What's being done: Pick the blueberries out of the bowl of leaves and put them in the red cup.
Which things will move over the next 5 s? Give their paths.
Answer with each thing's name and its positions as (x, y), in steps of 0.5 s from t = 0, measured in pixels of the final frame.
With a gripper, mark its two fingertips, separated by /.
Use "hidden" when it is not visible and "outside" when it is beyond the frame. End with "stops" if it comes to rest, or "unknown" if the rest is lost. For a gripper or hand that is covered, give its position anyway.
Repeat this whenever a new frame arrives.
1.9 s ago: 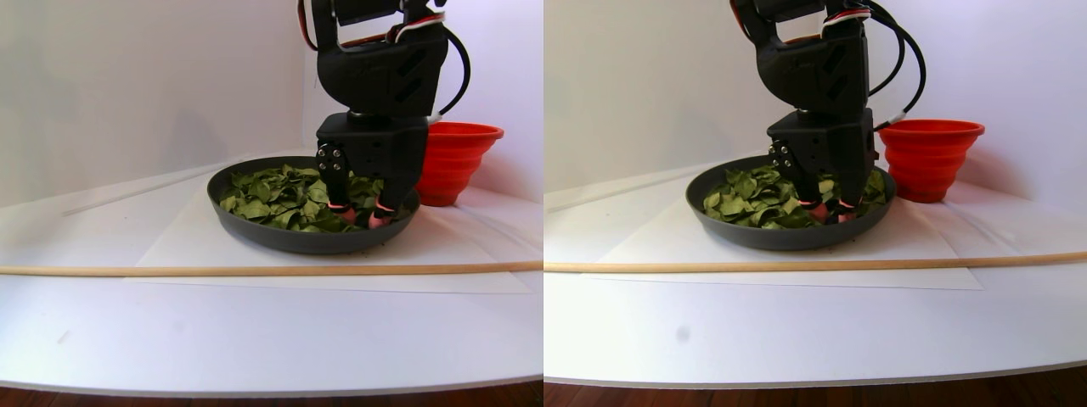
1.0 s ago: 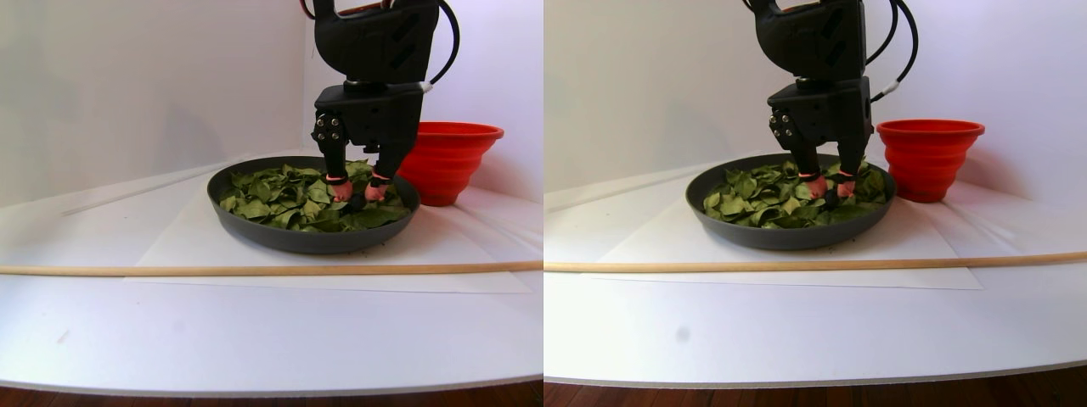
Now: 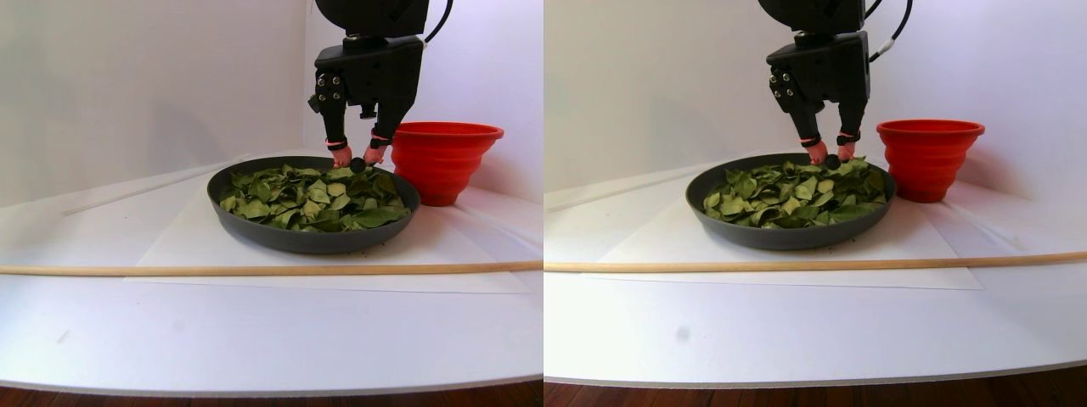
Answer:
blueberry: (357, 165) (357, 144) (367, 136) (381, 123) (396, 110) (410, 111) (418, 115) hidden hidden hidden hidden
black gripper with pink fingertips: (345, 163)/(370, 159) (343, 142)/(370, 139) (355, 136)/(380, 131) (368, 124)/(395, 117) (384, 113)/(410, 104) (397, 112)/(422, 105) (406, 115)/(430, 108) (395, 119)/(421, 111) (378, 123)/(407, 115) (358, 123)/(389, 116) (335, 129)/(363, 122)

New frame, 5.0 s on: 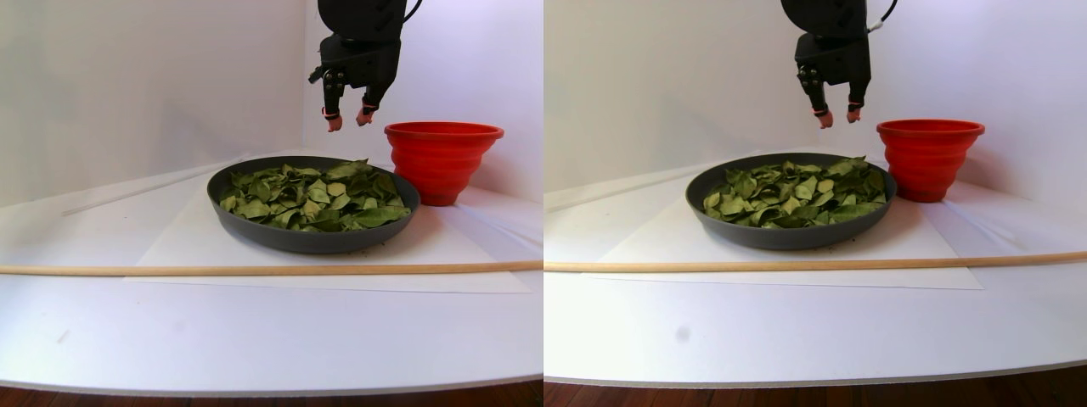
black gripper with pink fingertips: (335, 129)/(363, 122) (313, 131)/(338, 125) (297, 137)/(324, 134) (287, 150)/(312, 147) (284, 154)/(308, 153) (281, 163)/(306, 161) (281, 168)/(307, 166) stops

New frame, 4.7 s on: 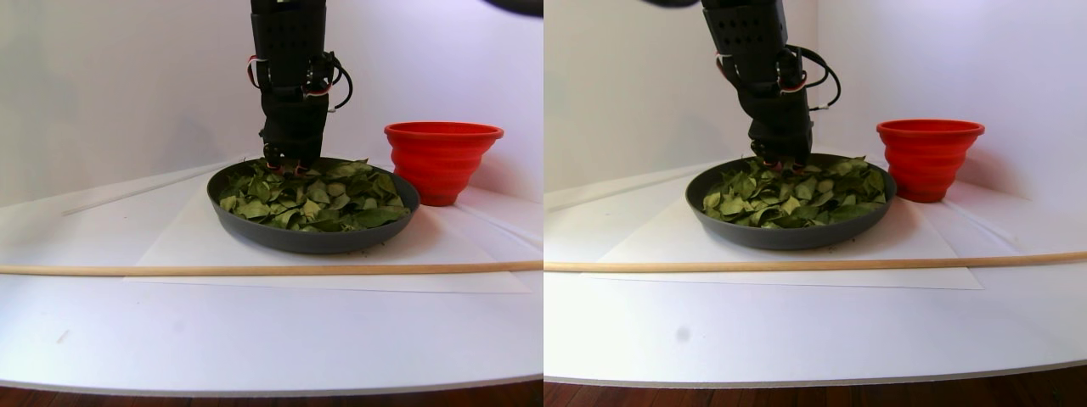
blueberry: hidden hidden hidden hidden hidden (301, 170) (310, 162) (322, 153) (336, 147) (352, 142) (369, 129)
black gripper with pink fingertips: (277, 173)/(302, 173) (278, 174)/(303, 174) (279, 175)/(304, 174) (281, 176)/(305, 175) (284, 175)/(308, 174) (289, 170)/(312, 168) (300, 164)/(320, 161) (312, 155)/(332, 151) (326, 148)/(346, 145) (340, 143)/(362, 140) (358, 131)/(380, 126)

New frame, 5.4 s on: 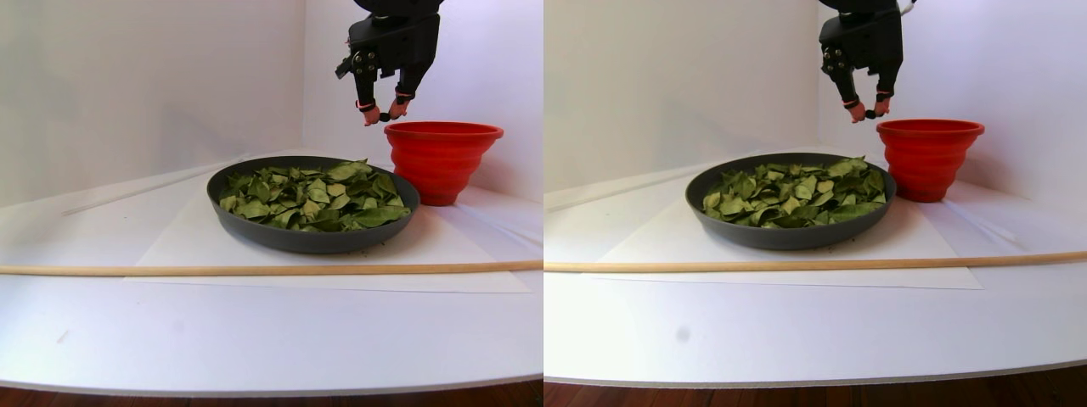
blueberry: (384, 117) (413, 100) (430, 103) hidden hidden hidden hidden hidden hidden hidden hidden
black gripper with pink fingertips: (372, 120)/(396, 114) (401, 105)/(425, 97) (416, 109)/(443, 100) (406, 112)/(443, 102) (391, 110)/(428, 100) (370, 104)/(403, 95) (347, 110)/(378, 102) (323, 118)/(352, 111) (299, 111)/(328, 106) (278, 112)/(307, 107) (258, 117)/(289, 112)

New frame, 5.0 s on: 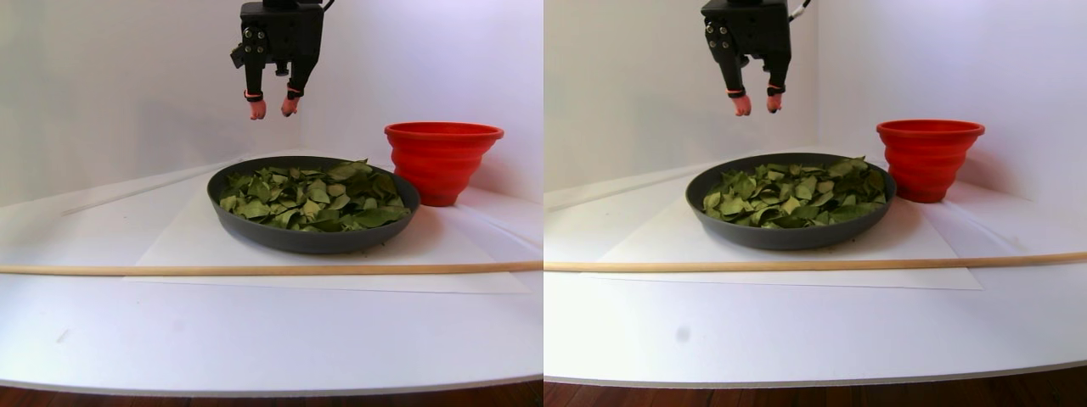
black gripper with pink fingertips: (258, 117)/(289, 112) (250, 132)/(280, 129) (249, 144)/(279, 140) (247, 155)/(277, 151) (246, 166)/(275, 163) (248, 173)/(275, 170) (248, 176)/(275, 173) (243, 180)/(272, 176) stops

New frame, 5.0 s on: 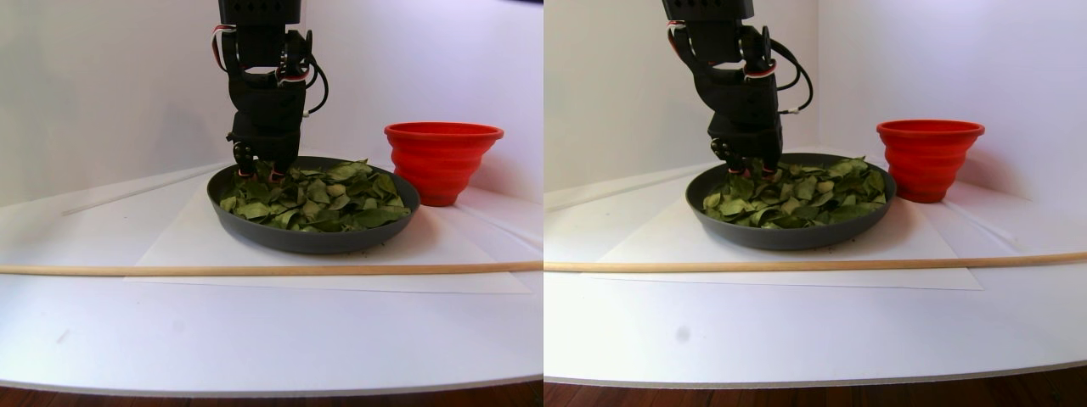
blueberry: hidden hidden hidden hidden (272, 178) (277, 170) (288, 158) (299, 148) (313, 134) (328, 121) (346, 114)
small green leaf: (263, 176) (263, 175) (263, 174) (265, 172) (270, 166) (276, 158) (286, 147) (297, 136) (311, 122) (326, 109) (345, 102)
black gripper with pink fingertips: (246, 185)/(277, 183) (248, 185)/(275, 183) (250, 185)/(274, 183) (254, 183)/(278, 181) (260, 176)/(284, 175) (266, 168)/(288, 166) (276, 158)/(298, 155) (288, 148)/(310, 144) (302, 134)/(324, 131) (318, 121)/(340, 117) (335, 114)/(358, 110)

